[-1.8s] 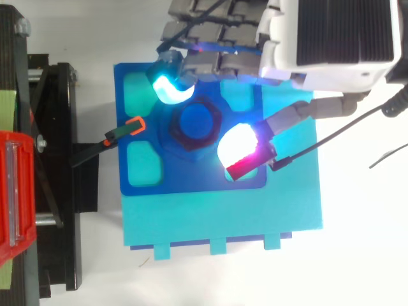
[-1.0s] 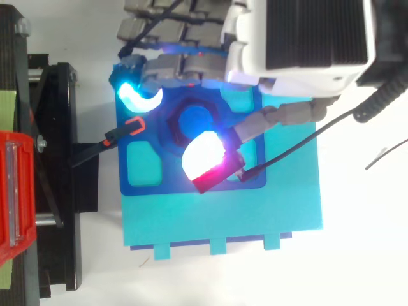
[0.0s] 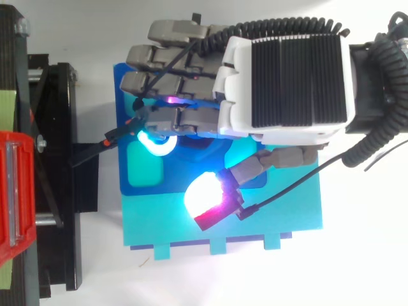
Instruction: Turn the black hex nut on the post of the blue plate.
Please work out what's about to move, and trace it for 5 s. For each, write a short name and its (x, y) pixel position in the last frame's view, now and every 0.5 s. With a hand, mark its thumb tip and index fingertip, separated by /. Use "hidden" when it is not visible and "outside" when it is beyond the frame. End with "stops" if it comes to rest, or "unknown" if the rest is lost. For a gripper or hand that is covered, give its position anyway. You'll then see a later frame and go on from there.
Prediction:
robot hand with glowing fingertips: (194, 198)/(159, 147) (205, 168)/(166, 119) (214, 140)/(172, 92) (214, 130)/(168, 82) (201, 164)/(154, 112) (200, 175)/(155, 123) (203, 180)/(158, 129) (207, 173)/(163, 123) (212, 148)/(168, 99) (210, 152)/(166, 103) (204, 174)/(160, 125)

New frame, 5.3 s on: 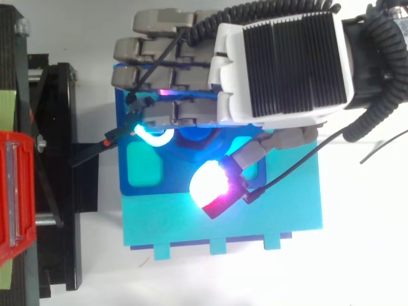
robot hand with glowing fingertips: (200, 187)/(156, 138) (203, 175)/(159, 128) (207, 164)/(161, 118) (211, 152)/(163, 107) (201, 188)/(156, 139) (199, 201)/(154, 151) (208, 181)/(161, 132) (218, 160)/(168, 114) (221, 153)/(170, 107) (214, 166)/(166, 118) (214, 196)/(153, 146)

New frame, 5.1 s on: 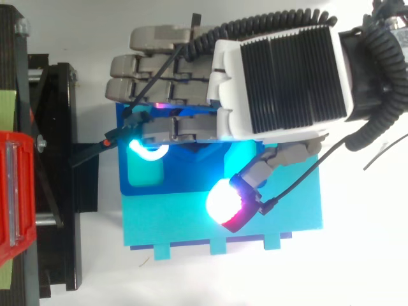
robot hand with glowing fingertips: (215, 203)/(150, 152) (214, 188)/(153, 145) (216, 174)/(156, 134) (210, 161)/(157, 133) (211, 159)/(157, 134) (210, 163)/(156, 136) (225, 174)/(169, 139) (283, 182)/(218, 135) (340, 186)/(261, 129) (346, 187)/(257, 127) (340, 183)/(245, 123)

